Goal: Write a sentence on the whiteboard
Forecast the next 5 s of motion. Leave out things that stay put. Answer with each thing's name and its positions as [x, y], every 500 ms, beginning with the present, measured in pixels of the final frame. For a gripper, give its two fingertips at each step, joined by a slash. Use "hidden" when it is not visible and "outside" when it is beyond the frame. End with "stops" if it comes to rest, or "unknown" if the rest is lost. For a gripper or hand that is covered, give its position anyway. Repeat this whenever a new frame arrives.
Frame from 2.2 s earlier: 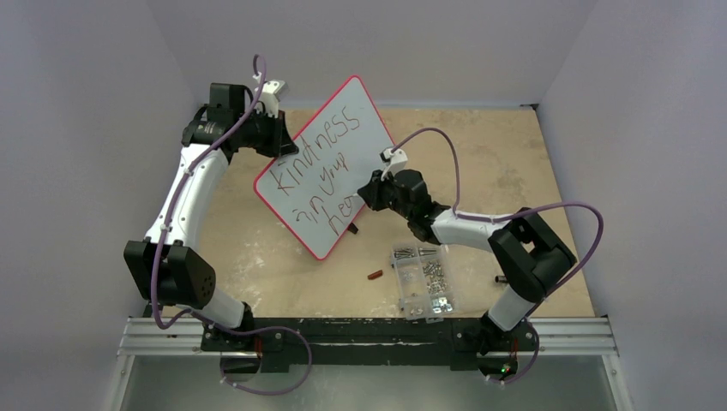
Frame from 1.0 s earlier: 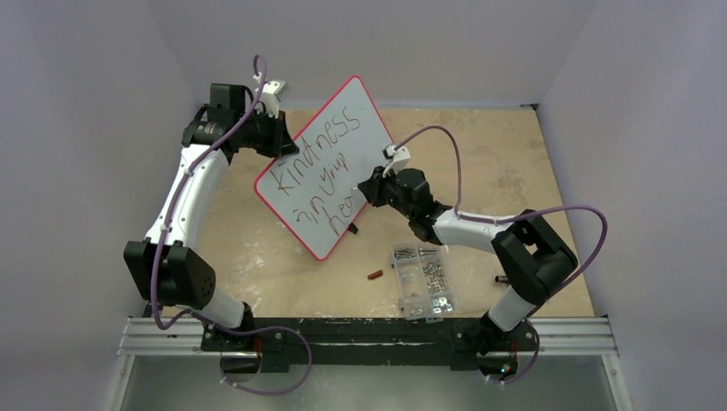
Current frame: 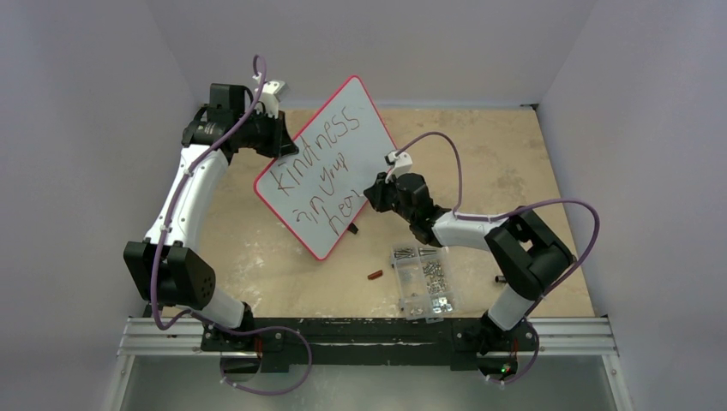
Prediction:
white marker: [374, 194] [374, 193] [371, 186] [372, 182] [378, 179] [377, 179] [378, 175] [380, 175] [381, 181] stops
robot's right gripper: [366, 191]/[368, 190] [365, 190]/[367, 190] [362, 183]/[364, 183] [361, 180]/[364, 179] [370, 176]/[373, 175] [366, 180]/[369, 179] [372, 169]/[374, 169] [370, 165]/[372, 165] [369, 173]/[371, 172] [374, 189]/[376, 188] [372, 173]/[374, 173]

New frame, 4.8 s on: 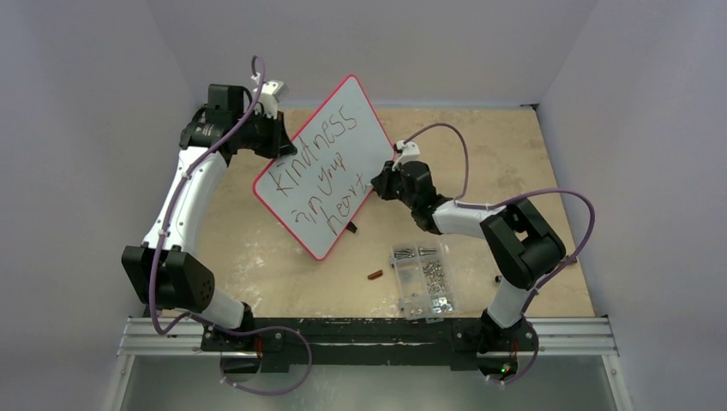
white marker: [382, 183] [388, 183] [403, 193] [410, 198] [410, 199] [410, 199] [411, 199] [419, 195] [442, 188] [452, 184] [452, 185]
robot's left gripper: [292, 149]/[294, 149] [290, 149]/[292, 150] [287, 146]/[290, 147] [276, 154]/[282, 156] [270, 156]/[279, 160] [268, 159]/[279, 164] [268, 157]/[285, 165] [287, 158]/[308, 174] [349, 231]/[360, 247] [377, 261]/[383, 273] [381, 268]/[386, 278]
robot's right gripper: [373, 180]/[375, 180] [381, 179]/[383, 178] [399, 193]/[401, 193] [400, 193]/[403, 193] [400, 193]/[403, 193] [400, 193]/[403, 193] [400, 193]/[403, 193] [405, 189]/[408, 189] [435, 181]/[438, 181] [446, 174]/[449, 175] [446, 175]/[449, 175]

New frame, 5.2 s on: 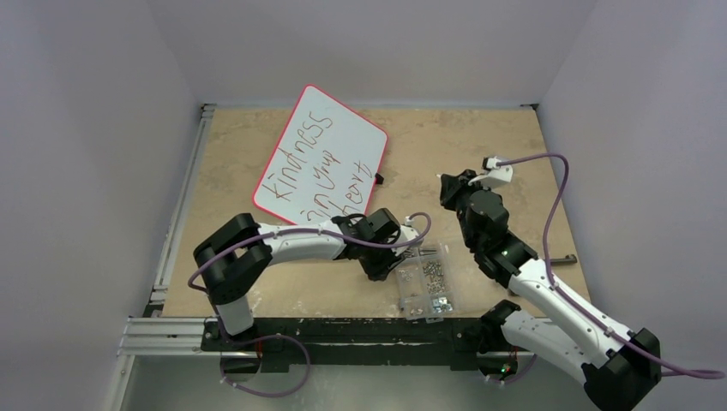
white marker: [452, 185] [454, 179] [452, 174] [433, 173] [402, 180] [388, 181] [387, 176] stops
robot's left gripper: [380, 269]/[385, 278] [385, 271]/[386, 272] [380, 224]/[381, 225] [353, 159]/[355, 158] [351, 151]/[352, 149] stops
robot's right gripper: [446, 175]/[448, 176] [443, 175]/[446, 176] [451, 158]/[453, 159] [431, 164]/[433, 164] [392, 170]/[395, 168] [378, 174]/[381, 172] [380, 167]/[382, 165] stops

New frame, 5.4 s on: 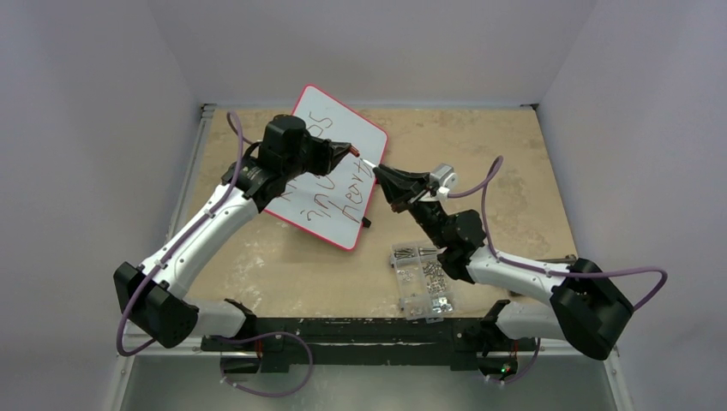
white marker: [383, 174] [383, 174] [382, 174] [382, 174] [382, 174] [382, 174] [382, 174] [381, 174] [379, 173] [373, 169] [367, 167]
robot's right gripper: [376, 166]/[379, 164] [377, 166]/[379, 164] [374, 166]/[377, 165] [375, 166]/[377, 164] [375, 166]/[377, 164] [375, 165]/[378, 163] [375, 165]/[378, 163] [374, 166]/[377, 164] [372, 166]/[375, 164] [366, 161]/[368, 159] [360, 161]/[362, 159]

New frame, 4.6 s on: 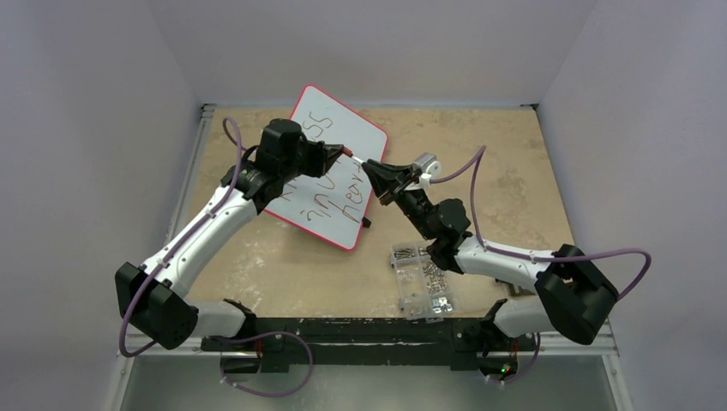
white marker: [371, 168] [366, 167] [364, 168] [361, 165] [358, 159] [359, 143] [364, 136] [369, 145] [367, 174] [363, 213] [371, 241]
red marker cap: [346, 152] [341, 152] [342, 156] [340, 152] [337, 143] [337, 125] [342, 117] [350, 127] [357, 152] [366, 190] [381, 219]
robot's left gripper: [341, 151]/[342, 149] [336, 152]/[336, 150] [333, 153]/[333, 151] [336, 157]/[337, 155] [334, 145]/[335, 143] [334, 124]/[334, 121] [337, 115]/[338, 113] [349, 123]/[349, 121] [345, 138]/[347, 137] [364, 182]/[365, 182] [381, 215]/[383, 215]
robot's right gripper: [365, 161]/[367, 159] [358, 161]/[361, 160] [355, 161]/[357, 159] [351, 161]/[354, 159] [345, 148]/[348, 147] [345, 128]/[347, 127] [351, 121]/[352, 120] [361, 134]/[380, 130] [391, 163]/[422, 160] [411, 176]/[446, 178] [414, 177]/[450, 179]

